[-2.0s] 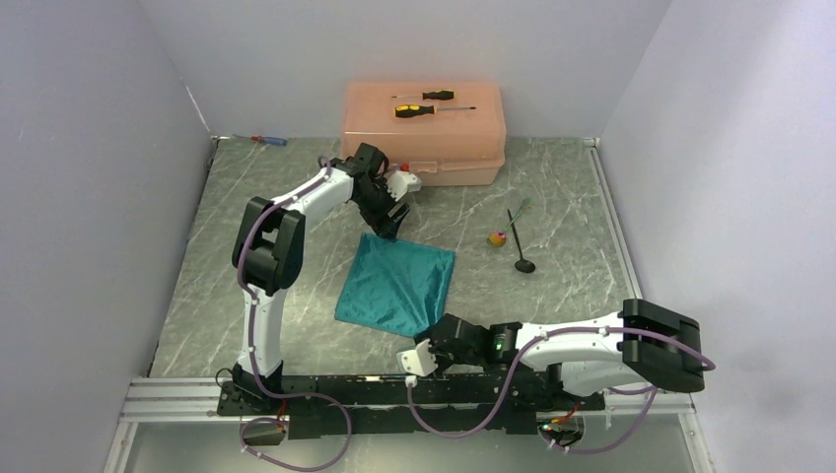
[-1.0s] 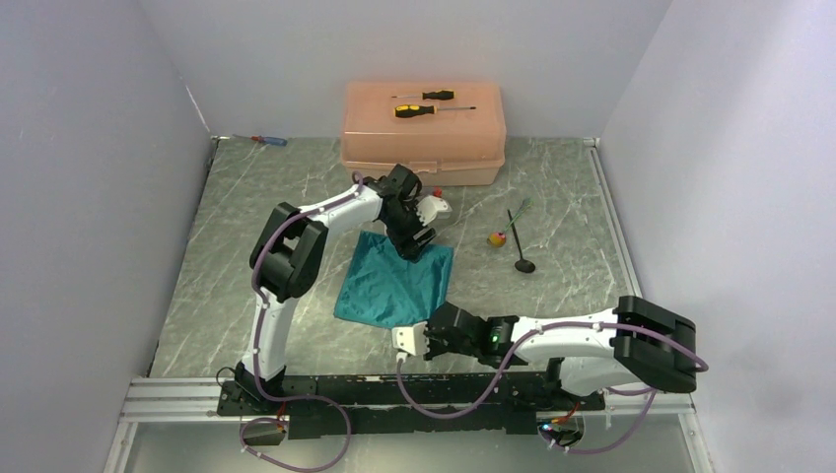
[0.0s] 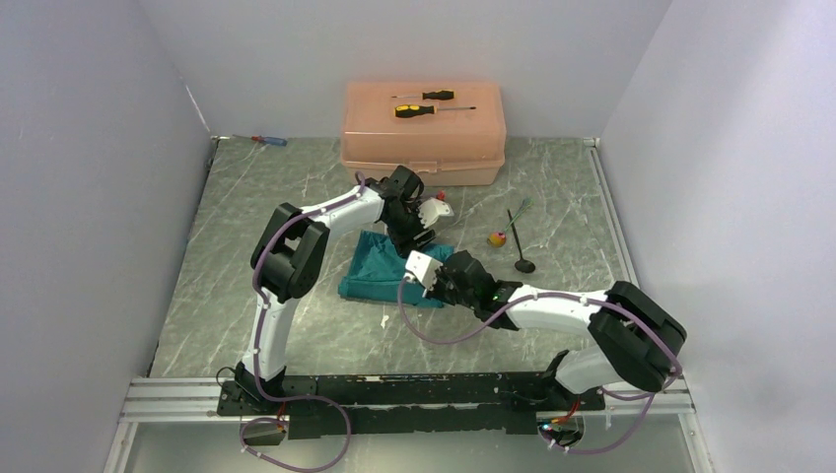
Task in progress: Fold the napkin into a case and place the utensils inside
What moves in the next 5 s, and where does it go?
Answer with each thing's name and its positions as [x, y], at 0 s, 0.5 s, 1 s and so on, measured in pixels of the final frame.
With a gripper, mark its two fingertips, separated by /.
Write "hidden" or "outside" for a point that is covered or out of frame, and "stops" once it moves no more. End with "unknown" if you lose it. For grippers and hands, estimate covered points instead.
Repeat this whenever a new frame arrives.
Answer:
robot's left gripper: [409, 243]/[415, 260] [409, 243]/[415, 260] [409, 243]/[414, 259] [399, 237]/[407, 255] [379, 216]/[391, 235] [366, 246]/[375, 261] [361, 258]/[368, 271] [361, 263]/[366, 270] [364, 264]/[364, 264] [363, 260]/[363, 260] [359, 243]/[366, 251]
robot's right gripper: [433, 280]/[433, 279] [439, 277]/[439, 276] [443, 281]/[444, 281] [437, 276]/[443, 267] [433, 258]/[461, 232] [434, 287]/[456, 268] [439, 282]/[444, 279] [430, 251]/[439, 247] [432, 256]/[433, 255] [435, 256]/[436, 256] [432, 247]/[436, 246]

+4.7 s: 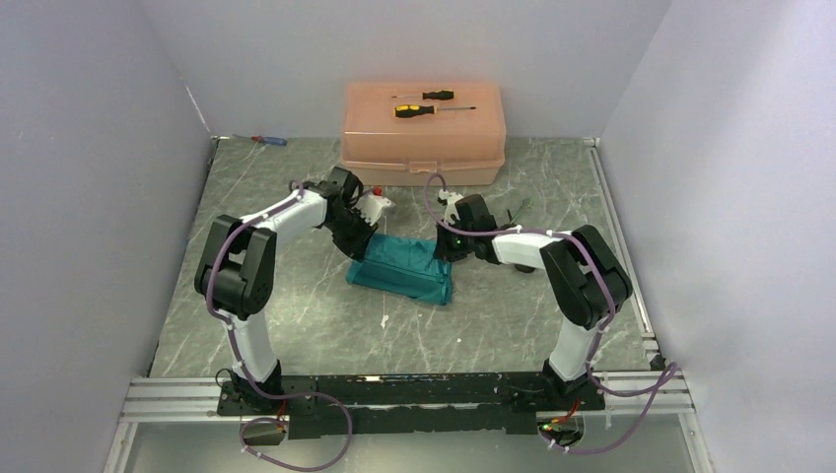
robot's left gripper: [361, 258]/[363, 260] [354, 260]/[360, 269] [351, 274]/[356, 287] [348, 270]/[350, 281] [355, 251]/[358, 260] [374, 224]/[377, 233] [364, 235]/[369, 245] [369, 255]/[374, 263] [393, 231]/[398, 238] [349, 242]/[358, 255] [355, 283]/[357, 298]
robot's right gripper: [435, 255]/[436, 255] [432, 226]/[438, 225] [442, 237]/[445, 236] [446, 245]/[448, 244] [457, 271]/[458, 271] [442, 311]/[445, 311] [450, 299]/[457, 297] [443, 318]/[446, 318] [420, 327]/[425, 325] [409, 293]/[411, 292] [396, 300]/[396, 300]

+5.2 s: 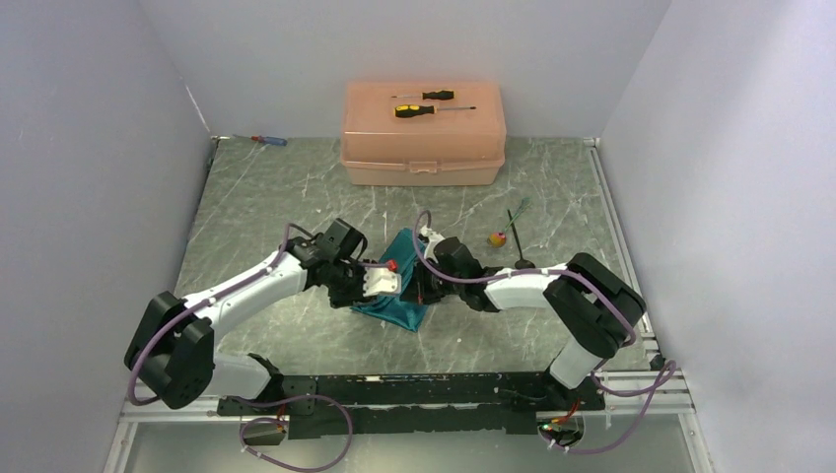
robot's left gripper: [357, 289]/[357, 305] [362, 294]/[360, 307] [367, 306]/[367, 307] [364, 320]/[364, 320] [365, 316]/[364, 318] [368, 308]/[363, 321] [364, 305]/[360, 324] [361, 309]/[361, 310] [364, 316]/[364, 318] [365, 315]/[364, 318] [377, 287]/[375, 301]
robot's right gripper: [401, 298]/[401, 298] [399, 305]/[399, 305] [397, 308]/[397, 308] [398, 308]/[398, 308] [374, 279]/[374, 279] [366, 288]/[366, 288] [368, 285]/[368, 284] [381, 258]/[381, 258] [391, 268]/[391, 268] [389, 245]/[390, 245] [400, 235]/[403, 235]

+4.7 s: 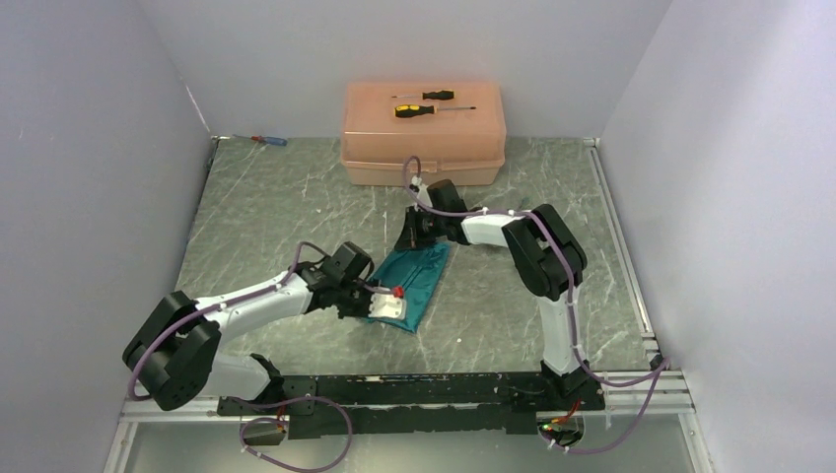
robot's left gripper: [369, 305]/[368, 312] [379, 291]/[377, 308] [409, 317]/[402, 334] [426, 331]/[417, 343] [387, 344]/[380, 352] [348, 331]/[343, 339] [366, 295]/[361, 310] [357, 236]/[363, 254] [359, 257]/[366, 267] [366, 260]/[372, 271] [368, 266]/[374, 276]
robot's right gripper: [396, 248]/[397, 247] [408, 224]/[411, 223] [391, 225]/[394, 224] [382, 239]/[384, 238] [417, 243]/[417, 243] [442, 251]/[442, 251] [430, 226]/[464, 215] [424, 253]/[452, 228] [408, 334]/[411, 296] [386, 330]/[385, 298] [381, 328]/[381, 318]

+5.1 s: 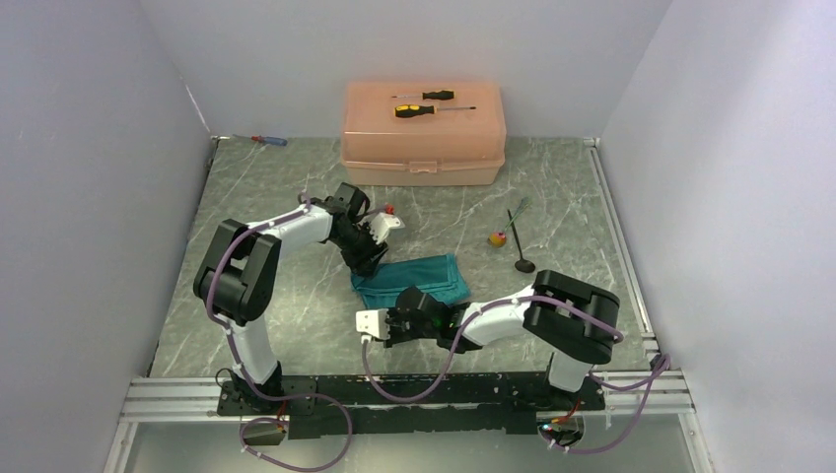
robot's left gripper: [368, 267]/[373, 277] [368, 266]/[373, 277] [366, 262]/[372, 274] [355, 248]/[357, 266] [362, 298]/[356, 316] [367, 315]/[358, 330] [377, 315]/[369, 325] [381, 312]/[375, 319] [378, 313]/[376, 316] [381, 305]/[381, 305] [381, 304]/[381, 304]
robot's right gripper: [379, 324]/[379, 321] [378, 307]/[378, 307] [378, 302]/[378, 302] [381, 298]/[381, 297] [384, 298]/[384, 298] [385, 298]/[385, 298] [386, 298]/[386, 298] [385, 300]/[385, 300] [384, 303]/[385, 301] stops

